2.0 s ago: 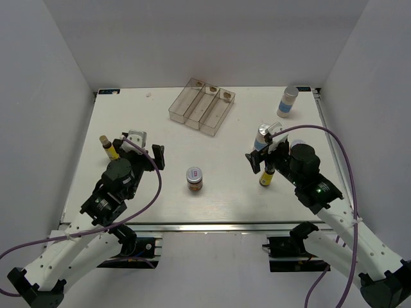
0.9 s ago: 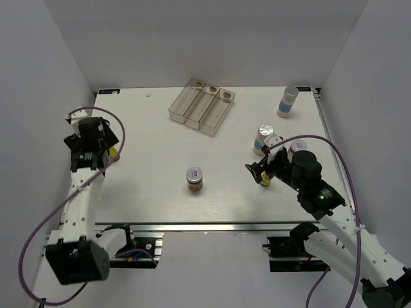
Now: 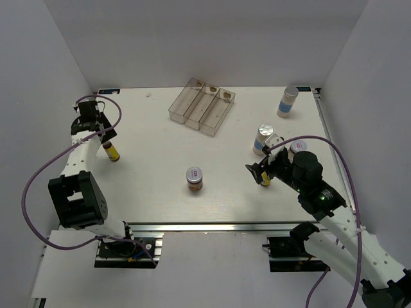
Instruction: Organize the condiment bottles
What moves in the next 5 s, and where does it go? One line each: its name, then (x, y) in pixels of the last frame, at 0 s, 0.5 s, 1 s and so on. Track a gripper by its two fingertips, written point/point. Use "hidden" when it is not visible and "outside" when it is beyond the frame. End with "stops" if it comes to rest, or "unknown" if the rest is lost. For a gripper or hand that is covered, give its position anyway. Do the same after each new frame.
yellow-label sauce bottle: (109, 148) (109, 148) (113, 147) (150, 115) (172, 101) (178, 99) (183, 98) (187, 97) stops
robot's left gripper: (97, 143)/(110, 136) (101, 142)/(108, 138) (103, 141)/(110, 138) (138, 106)/(145, 104) (164, 88)/(171, 87) (174, 84)/(181, 83) (178, 87)/(184, 87) (181, 87)/(187, 86) (178, 84)/(193, 84) (174, 72)/(175, 72) (146, 130)/(164, 131)
robot's right gripper: (246, 164)/(262, 148) (246, 164)/(263, 148) (246, 164)/(263, 148) (246, 164)/(263, 148) (246, 164)/(263, 148) (246, 164)/(262, 148) (246, 164)/(262, 148) (245, 164)/(262, 148) (246, 164)/(262, 148) (250, 159)/(262, 149) (261, 144)/(282, 135)

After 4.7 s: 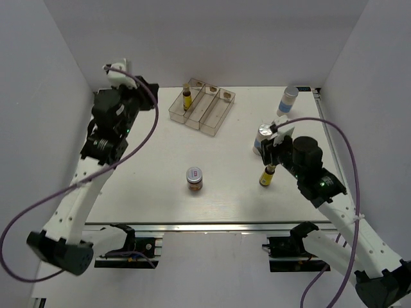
yellow-label sauce bottle: (268, 175) (268, 175) (268, 175) (268, 175) (257, 163) (228, 136) (196, 109) (186, 102) (181, 99) (180, 101) (180, 106)
robot's left gripper: (148, 86)/(159, 85) (142, 140)/(161, 142) (141, 137)/(160, 139) (141, 137)/(160, 139) (141, 137)/(160, 139) (137, 137)/(157, 138) stops
robot's right gripper: (258, 147)/(269, 141) (261, 159)/(280, 150) (262, 169)/(276, 163) (266, 168)/(275, 164) (262, 161)/(268, 157) (217, 122)/(222, 117) (191, 103)/(195, 97) (179, 93)/(183, 88) (175, 93)/(179, 88) (174, 95)/(179, 91) (174, 100)/(179, 96)

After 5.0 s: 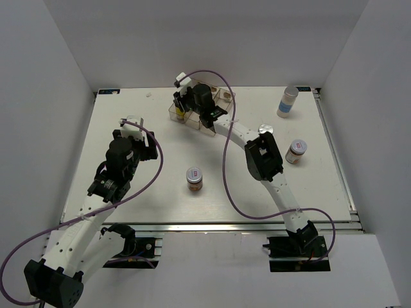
robot's left gripper: (135, 139)/(155, 140) (135, 139)/(155, 140) (135, 139)/(154, 141) (166, 145)/(179, 150) (184, 167)/(204, 174) (187, 174)/(201, 179) (192, 158)/(208, 163) (193, 112)/(208, 113) (198, 100)/(212, 100) (192, 97)/(206, 96) (194, 101)/(207, 101)
robot's right gripper: (174, 100)/(179, 96) (171, 97)/(180, 90) (172, 93)/(186, 80) (224, 118)/(233, 105) (254, 142)/(265, 131) (255, 144)/(266, 134) (255, 145)/(265, 135) (255, 147)/(265, 137) stops

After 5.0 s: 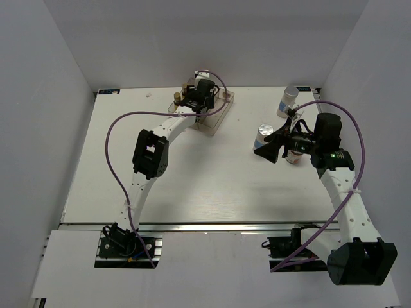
brown jar with white lid: (296, 151) (296, 151) (296, 151) (296, 151) (296, 151) (296, 151) (297, 150) (295, 150) (284, 154) (252, 175) (215, 146)
robot's left gripper: (194, 101)/(207, 101) (193, 103)/(207, 103) (194, 100)/(208, 100) (188, 88)/(193, 88) (166, 138)/(184, 144) (159, 132)/(178, 138) (157, 132)/(177, 138) (156, 132)/(176, 138) (156, 132)/(176, 138) (156, 132)/(176, 138) (151, 132)/(172, 137)
robot's right gripper: (254, 150)/(263, 139) (254, 150)/(264, 139) (255, 148)/(266, 137) (268, 140)/(280, 132) (289, 149)/(308, 145) (292, 155)/(311, 152) (292, 149)/(306, 147) (290, 150)/(304, 147) (285, 154)/(295, 146) (253, 180)/(256, 167) (212, 149)/(218, 137)

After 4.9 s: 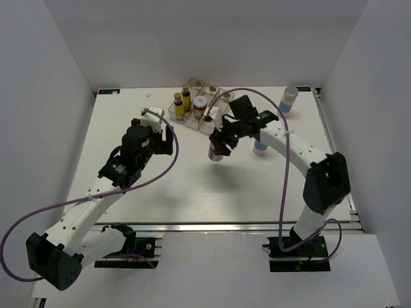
brown jar with white lid: (217, 150) (195, 113) stops
robot's left gripper: (152, 132)/(172, 137) (149, 133)/(169, 137) (148, 134)/(169, 138) (148, 134)/(168, 138) (147, 134)/(168, 138) (148, 134)/(168, 139) (147, 134)/(168, 139) (155, 136)/(167, 139) (184, 141)/(184, 141) (240, 127)/(258, 136) (256, 134)/(273, 144)
robot's right gripper: (215, 153)/(220, 141) (188, 112)/(197, 102) (186, 110)/(195, 101) (189, 110)/(198, 101) (193, 113)/(202, 104) (193, 116)/(202, 106) (192, 115)/(202, 104) (207, 111)/(222, 98) (283, 119)/(293, 119) (304, 130)/(304, 130) (300, 134)/(301, 134)

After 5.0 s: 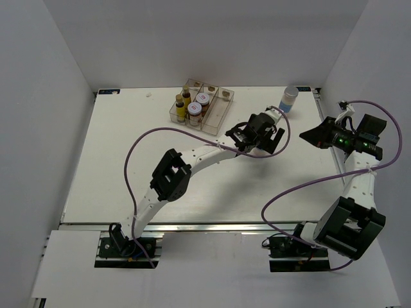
blue-label shaker with shiny lid: (263, 139) (263, 138) hidden hidden hidden (218, 105) stops
robot's left gripper: (256, 134)/(273, 144) (257, 130)/(270, 136) (246, 123)/(259, 129) (218, 96)/(232, 99) (211, 90)/(224, 92) (212, 95)/(225, 98) (211, 96)/(227, 100) (215, 89)/(227, 92) (163, 112)/(182, 117) (153, 146)/(172, 151) (152, 145)/(172, 151)
robot's right gripper: (300, 134)/(301, 134) (300, 134)/(301, 134) (300, 135)/(300, 135) (297, 137)/(297, 137) (295, 138)/(295, 138) (295, 138)/(295, 138) (294, 139)/(294, 139) (288, 141)/(294, 139) (284, 135)/(302, 133) (274, 106)/(291, 104) (281, 95)/(299, 94)

